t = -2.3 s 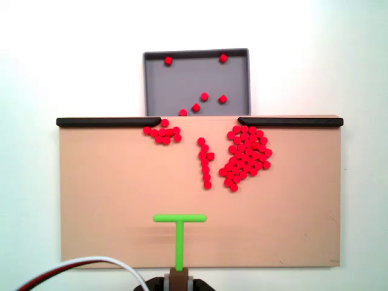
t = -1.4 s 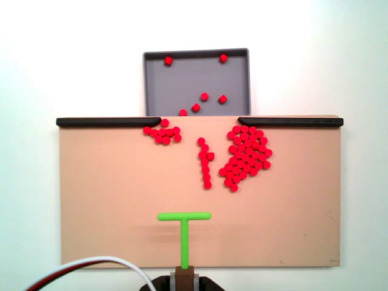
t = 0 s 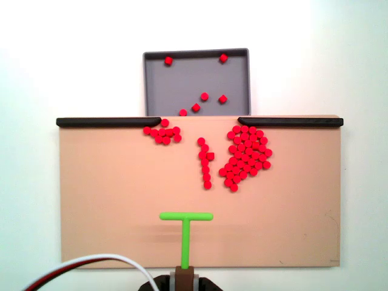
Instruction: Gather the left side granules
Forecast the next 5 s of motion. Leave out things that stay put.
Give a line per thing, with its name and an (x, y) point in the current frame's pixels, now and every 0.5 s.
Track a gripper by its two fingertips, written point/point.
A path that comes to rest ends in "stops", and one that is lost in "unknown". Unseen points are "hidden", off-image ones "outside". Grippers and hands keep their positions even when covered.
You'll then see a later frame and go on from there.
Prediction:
green T-shaped pusher: (186, 233) (168, 205) (150, 186) (130, 196) (114, 183) (111, 177) (109, 166) (111, 162) (111, 158) (113, 157) (116, 156)
black robot gripper: (170, 276)/(199, 278) (136, 231)/(155, 243) (106, 194)/(115, 214) (88, 187)/(91, 211) (72, 176)/(75, 199) (67, 171)/(71, 195) (65, 160)/(69, 183) (68, 156)/(72, 179) (69, 152)/(73, 174) (73, 152)/(77, 175) (76, 152)/(79, 174)

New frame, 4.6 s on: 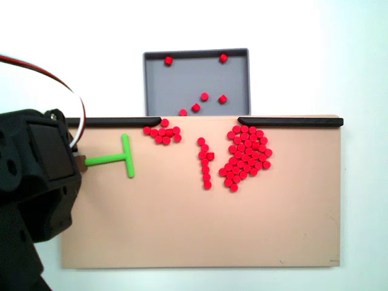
green T-shaped pusher: (114, 158) (118, 156) (126, 156) (131, 156) (139, 155) (149, 153) (157, 151) (167, 149) (172, 147) (173, 149) (147, 176)
red granule: (147, 130) (147, 130) (147, 130) (148, 130) (156, 129) (161, 127) (161, 127) (161, 127) hidden hidden hidden
red granule: (154, 133) (154, 133) (154, 133) (155, 134) (159, 136) (168, 140) (176, 141) (186, 140) (191, 140) stops
red granule: (162, 132) (162, 132) (162, 132) (162, 132) (166, 133) (171, 133) (176, 133) (186, 132) (191, 131) stops
red granule: (169, 133) (169, 133) (169, 133) (170, 132) (172, 131) (173, 125) (174, 125) stops
red granule: (176, 130) (176, 130) (176, 130) (177, 130) (180, 129) (183, 128) (184, 127) (186, 125) (188, 123) stops
red granule: (177, 138) (177, 138) (177, 138) (177, 138) (177, 138) (178, 138) (183, 137) (192, 136) (197, 135) stops
red granule: (159, 139) (159, 139) (159, 140) (159, 140) (160, 144) (168, 148) (176, 149) (186, 151) (191, 152) stops
red granule: (166, 141) (166, 141) (166, 141) (166, 141) (168, 141) (175, 144) (182, 145) (191, 145) (196, 146) stops
red granule: (164, 123) (164, 123) (164, 123) (164, 123) (164, 123) (167, 115) (177, 109) stops
black robot gripper: (74, 153)/(78, 175) (78, 151)/(81, 173) (87, 149)/(90, 171) (94, 148)/(96, 169) (104, 145)/(105, 167) (115, 143)/(116, 165) (125, 140)/(125, 162) (135, 138)/(136, 160) (141, 137)/(141, 159) (142, 139)/(142, 160) (108, 171)/(112, 196)

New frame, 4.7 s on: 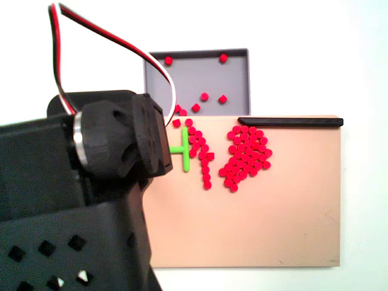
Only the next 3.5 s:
green T-shaped pusher: (173, 150) (130, 193) (124, 224) (174, 236) (190, 234) (195, 232) (193, 232) (190, 232)
black robot gripper: (142, 139)/(142, 161) (85, 193)/(92, 219) (80, 239)/(95, 262) (151, 275)/(178, 282) (172, 278)/(201, 281) (179, 276)/(208, 279) (178, 276)/(207, 278) (175, 276)/(205, 278)

